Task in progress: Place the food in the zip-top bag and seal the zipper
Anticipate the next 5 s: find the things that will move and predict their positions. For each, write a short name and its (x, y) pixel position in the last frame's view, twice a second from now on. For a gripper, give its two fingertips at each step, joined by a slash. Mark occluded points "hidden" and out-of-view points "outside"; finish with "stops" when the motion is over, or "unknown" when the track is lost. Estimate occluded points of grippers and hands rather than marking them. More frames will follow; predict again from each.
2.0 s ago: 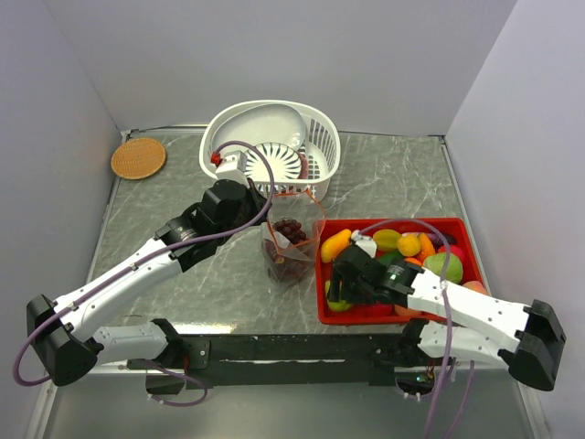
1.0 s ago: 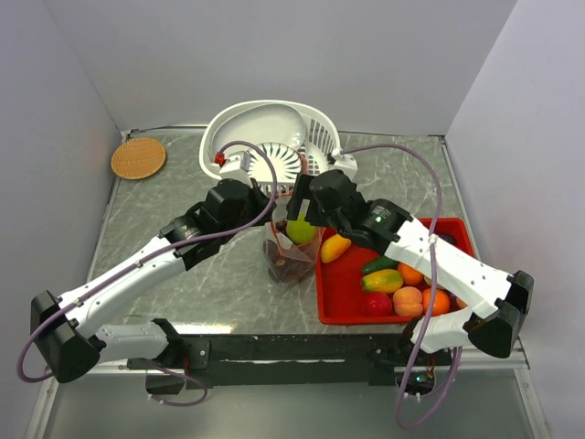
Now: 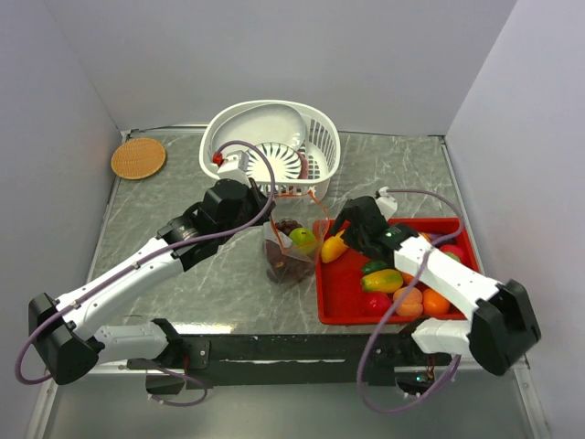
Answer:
yellow-orange mango: (335, 246) (335, 247) (335, 250) (337, 239) (337, 201) (306, 204) (296, 211) (291, 218) stops
robot's right gripper: (333, 229)/(357, 244) (331, 235)/(349, 247) (332, 237)/(349, 247) (343, 232)/(353, 238) (343, 190)/(355, 197) (307, 193)/(319, 198) (297, 202)/(311, 207) (299, 208)/(326, 217) (350, 253)/(378, 271) (362, 283)/(389, 303) (357, 290)/(386, 308)

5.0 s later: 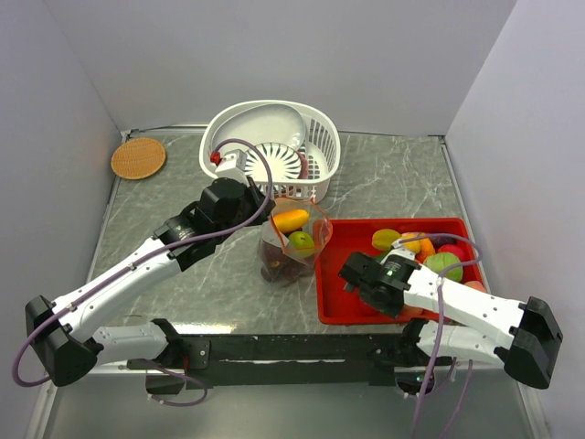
red apple: (375, 302) (365, 294) hidden (309, 214) (283, 226) stops
small yellow apple: (409, 245) (409, 245) (409, 245) hidden hidden hidden (409, 245) hidden hidden hidden (317, 212)
robot's right gripper: (356, 290)/(385, 307) (351, 288)/(372, 299) (345, 242)/(367, 253) (302, 205)/(324, 213) (286, 204)/(317, 213) (368, 205)/(391, 228) (398, 230)/(418, 256) (405, 241)/(417, 257) (408, 234)/(419, 248) (371, 216)/(386, 227) (309, 215)/(326, 222)

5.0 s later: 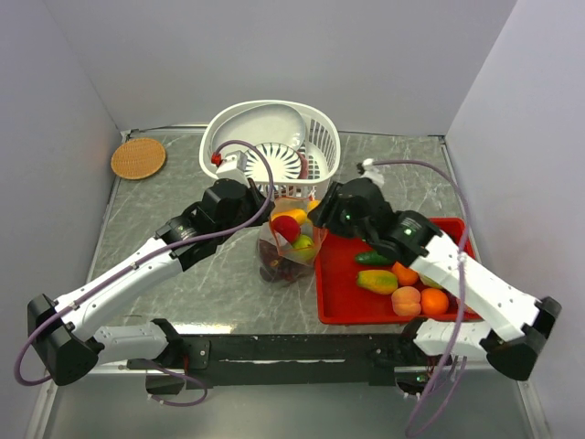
clear zip-top bag with orange zipper: (291, 240) (290, 240) (289, 240) (287, 240) (284, 233) (277, 234) (271, 237) (283, 229) (288, 227) stops
green pear: (302, 247) (302, 248) (301, 248) (299, 247) (298, 240) (289, 242) (284, 244) (295, 232) (301, 228) stops
yellow-orange mango: (289, 219) (288, 219) (287, 219) (285, 219) (279, 215) (268, 217) (261, 219) (268, 213) stops
red apple: (285, 229) (285, 229) (283, 229) (281, 229) (271, 226) (264, 233) (262, 234) (274, 226) (280, 222) stops
small yellow apple: (317, 211) (311, 226) (309, 229) (307, 228) (294, 216) (283, 220) (279, 221) (286, 211) (291, 207) stops
robot's left gripper: (273, 204)/(273, 204) (272, 204)/(272, 204) (270, 204)/(270, 204) (267, 206)/(267, 206) (259, 212)/(259, 212) (261, 219)/(261, 219) (263, 216)/(263, 216) (272, 209)/(272, 209) stops
robot's right gripper: (311, 214)/(328, 220) (296, 213)/(323, 220) (323, 225)/(335, 228) (324, 228)/(328, 228) (299, 205)/(299, 205) (279, 225)/(279, 225) (289, 208)/(289, 208) (291, 196)/(291, 196) (285, 174)/(296, 174) (278, 167)/(290, 166) (281, 168)/(293, 166)

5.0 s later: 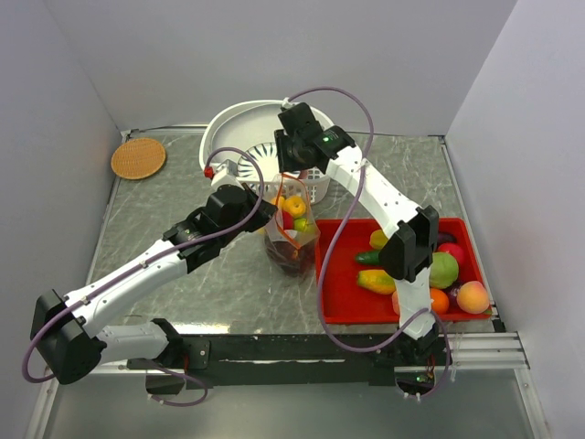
clear zip-top bag with orange zipper: (290, 227) (290, 227) (290, 227) (290, 227) (290, 228) (287, 231) (282, 234) (283, 234) (288, 238) stops
green pear: (303, 228) (303, 228) (303, 228) (303, 228) (303, 228) (300, 232) (297, 238) (301, 231) (306, 233) stops
yellow-orange mango: (271, 213) (271, 213) (271, 213) (271, 213) (271, 213) (269, 216) (263, 220) (262, 221) (265, 228) (265, 232) (265, 233)
red apple: (282, 221) (282, 221) (282, 221) (282, 221) (282, 222) (280, 227) (275, 239) (283, 240) (288, 246) stops
small yellow apple: (294, 207) (294, 207) (294, 207) (294, 207) (294, 207) (292, 211) (287, 217) (288, 215) (292, 220) stops
robot's left gripper: (275, 207)/(275, 207) (276, 208)/(276, 208) (276, 208)/(276, 208) (276, 208)/(276, 208) (274, 207)/(275, 207) (245, 173)/(247, 172) (242, 159)/(245, 159) (253, 182)/(256, 185) (259, 190)/(261, 194) (266, 193)/(270, 201) (271, 198)/(273, 206)
robot's right gripper: (281, 168)/(293, 166) (280, 170)/(291, 168) (278, 171)/(289, 168) (278, 172)/(286, 170) (281, 173)/(282, 173) (278, 178)/(279, 178) (267, 186)/(268, 186) (269, 188)/(270, 187) (271, 194)/(272, 194) stops

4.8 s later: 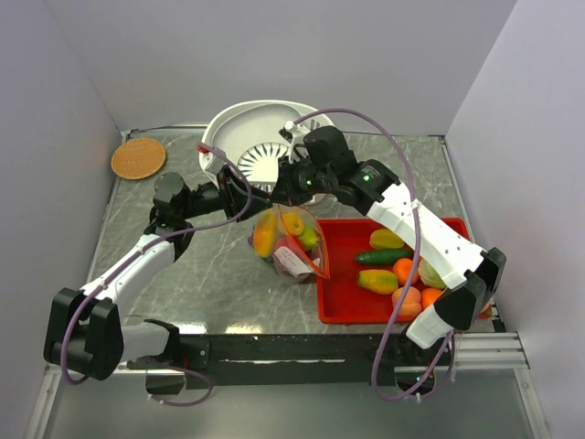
red apple: (288, 250) (289, 250) (289, 248) (290, 246) (290, 245) (290, 244) (289, 241) (287, 240) (287, 238) (285, 237) (282, 232)
small yellow apple: (292, 224) (293, 224) (293, 223) (293, 221) (293, 221) (294, 220) (294, 218) (292, 217) (291, 216) (290, 216) (284, 214)
robot's left gripper: (269, 196)/(272, 204) (274, 199)/(277, 206) (279, 201)/(279, 201) (279, 200)/(279, 200) (279, 199)/(279, 199) (279, 200)/(279, 200) (277, 195)/(277, 195) (274, 192)/(274, 192) (273, 192)/(273, 192) (269, 193)/(269, 193) (261, 189)/(261, 189)
robot's right gripper: (271, 198)/(272, 198) (274, 197)/(275, 197) (275, 195)/(278, 194) (274, 191)/(281, 189) (274, 192)/(280, 190) (276, 192)/(277, 192) (276, 192)/(278, 191) (276, 190)/(278, 189) (276, 189)/(278, 188) (277, 194)/(279, 193) (284, 200)/(286, 200)

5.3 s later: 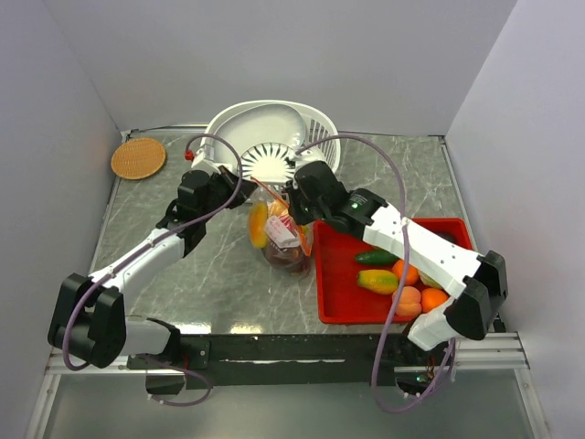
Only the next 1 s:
clear zip-top bag with orange zipper: (280, 230) (272, 227) (254, 220)
green pear: (298, 229) (287, 223) (267, 214)
yellow-orange mango: (258, 225) (249, 224) (230, 217)
red apple: (281, 227) (273, 220) (260, 216)
small yellow apple: (280, 211) (268, 207) (252, 202)
robot's left gripper: (255, 184)/(255, 184) (235, 183)/(235, 183) (224, 171)/(224, 171)
robot's right gripper: (292, 211)/(294, 210) (309, 225)/(311, 225) (301, 229)/(304, 228)

